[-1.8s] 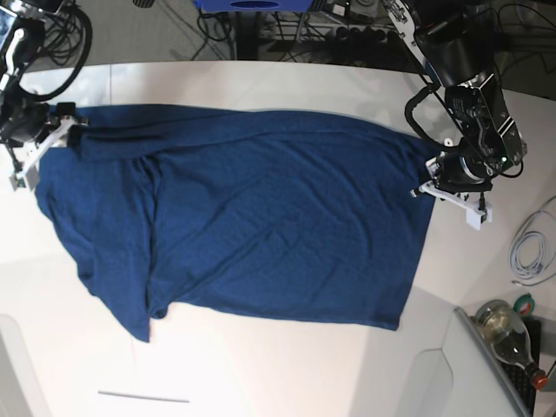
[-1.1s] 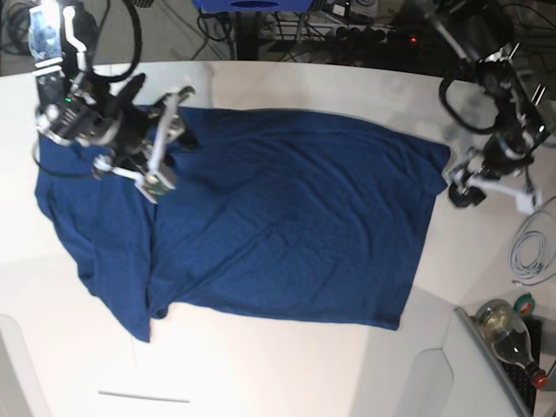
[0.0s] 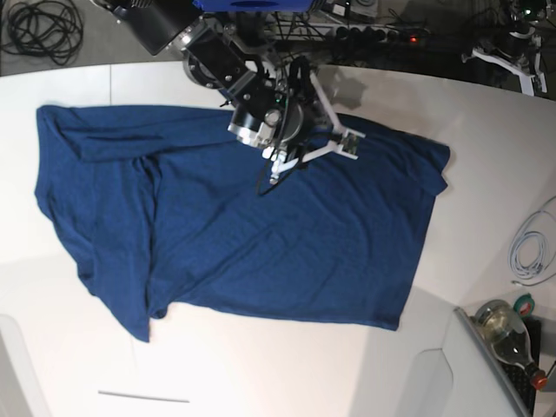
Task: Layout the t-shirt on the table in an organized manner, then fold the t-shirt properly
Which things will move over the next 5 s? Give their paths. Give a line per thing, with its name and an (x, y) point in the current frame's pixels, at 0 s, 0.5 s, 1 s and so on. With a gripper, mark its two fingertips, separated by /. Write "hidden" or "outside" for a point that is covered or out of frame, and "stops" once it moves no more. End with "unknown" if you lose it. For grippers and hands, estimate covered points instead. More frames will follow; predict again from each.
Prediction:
robot's left gripper: (493, 82)/(493, 82) (492, 87)/(492, 87) (493, 88)/(492, 88) (493, 88)/(492, 88) (492, 88)/(492, 88) (493, 88)/(492, 88) (493, 88)/(492, 88) (491, 83)/(491, 83) (492, 85)/(492, 85) (491, 85)/(491, 85) (491, 102)/(491, 102)
robot's right gripper: (326, 119)/(315, 146) (321, 129)/(312, 147) (318, 119)/(310, 134) (311, 126)/(309, 130) (313, 146)/(311, 150) (312, 135)/(305, 150) (310, 122)/(300, 141) (305, 131)/(305, 132) (294, 161)/(294, 163) (295, 177)/(294, 179) (290, 190)/(265, 212)

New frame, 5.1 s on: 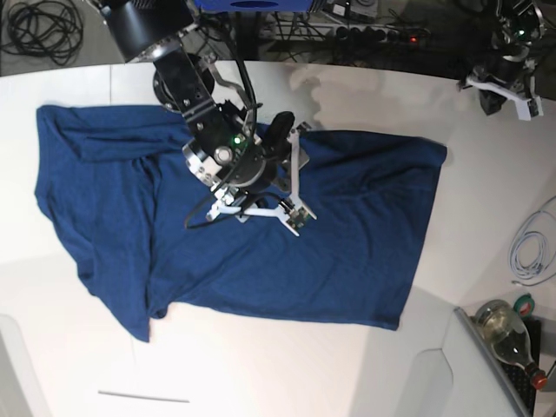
blue t-shirt: (235, 216) (235, 215) (235, 215) (237, 212) (238, 209) (239, 207) (240, 210) (243, 215) (241, 185) (245, 175) (246, 171)
robot's left gripper: (487, 110)/(487, 110) (471, 132)/(447, 144) (445, 156)/(423, 168) (436, 153)/(435, 154) (441, 143)/(440, 143) (441, 142)/(440, 143) (440, 138)/(438, 139) (465, 162)/(463, 163) (451, 122)/(450, 123) (456, 117)/(455, 117) (457, 114)/(456, 114)
robot's right gripper: (293, 183)/(268, 205) (266, 159)/(240, 182) (235, 156)/(203, 170) (45, 125)/(35, 107) (56, 121)/(48, 101) (57, 130)/(50, 112) (55, 123)/(54, 121) (29, 159)/(28, 157) (41, 114)/(41, 112) (51, 97)/(51, 95) (47, 106)/(42, 97)

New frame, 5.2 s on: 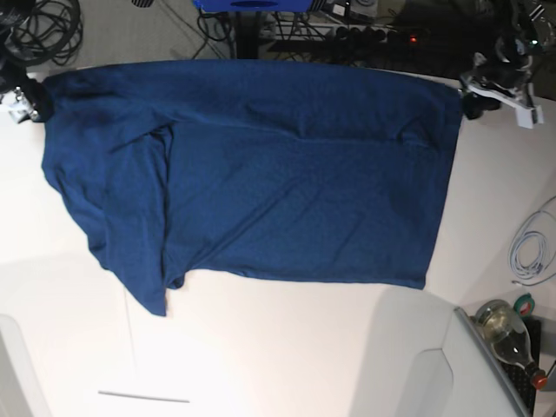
robot's left gripper: (486, 107)/(469, 115) (503, 150)/(492, 154) (455, 153)/(455, 153) (438, 135)/(438, 135) (440, 138)/(440, 138) (447, 141)/(447, 141) (448, 147)/(448, 147) (449, 146)/(449, 146) (469, 136)/(469, 136) stops
robot's right gripper: (39, 122)/(29, 103) (37, 229)/(19, 217) (75, 241)/(60, 235) (71, 230)/(71, 230) (65, 240)/(64, 240) (67, 237)/(67, 237) (88, 219)/(87, 219) (115, 212)/(98, 210) (107, 284)/(82, 277) (112, 269)/(96, 265) (111, 274)/(110, 274)

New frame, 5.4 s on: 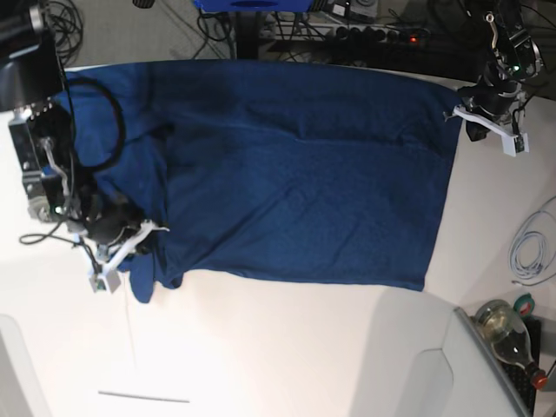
robot's left gripper: (471, 137)/(471, 137) (501, 123)/(501, 123) (510, 108)/(510, 108) (509, 112)/(509, 112) (509, 111)/(509, 111) (505, 110)/(505, 110) (505, 109)/(505, 109) (505, 110)/(505, 110) (505, 110)/(505, 110) (479, 129)/(479, 129) (454, 130)/(453, 130)
robot's right gripper: (148, 256)/(148, 255) (229, 217)/(228, 217) (284, 171)/(284, 171) (276, 126)/(275, 126) (251, 184)/(223, 190) (245, 190)/(218, 194) (239, 180)/(231, 181) (280, 191)/(279, 191) (355, 154)/(354, 154) (182, 257)/(159, 257) (94, 272)/(76, 264)

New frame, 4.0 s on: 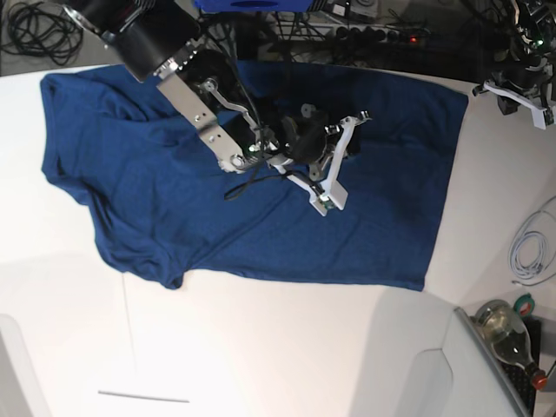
robot's left gripper: (505, 110)/(505, 110) (479, 129)/(479, 129) (454, 130)/(453, 130) (449, 117)/(448, 117) (449, 110)/(449, 110) (456, 128)/(456, 128) (456, 136)/(456, 136) (451, 130)/(451, 130) (449, 122)/(449, 122) (450, 123)/(450, 123) (460, 119)/(460, 119)
robot's right gripper: (355, 154)/(354, 154) (182, 257)/(159, 257) (94, 272)/(76, 264) (115, 264)/(107, 261) (105, 297)/(104, 297) (139, 242)/(137, 241) (140, 244)/(115, 240) (128, 243)/(109, 233) (109, 278)/(108, 277) (78, 326)/(77, 326) (50, 387)/(49, 386)

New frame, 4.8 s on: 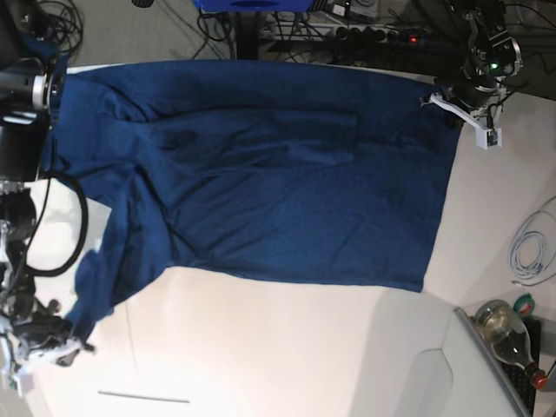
robot's left gripper: (451, 123)/(451, 123) (474, 126)/(474, 126) (477, 130)/(477, 130) (478, 122)/(478, 122) (477, 129)/(476, 129) (479, 126)/(479, 126) (499, 107)/(499, 107) stops
robot's right gripper: (67, 364)/(66, 364) (59, 391)/(58, 391) (102, 409)/(101, 408) (149, 391)/(147, 391) (221, 255)/(220, 255) (219, 319)/(185, 323) (191, 319)/(165, 317) (228, 301)/(201, 304) (214, 290)/(212, 290) (253, 305)/(253, 305) (324, 246)/(323, 246)

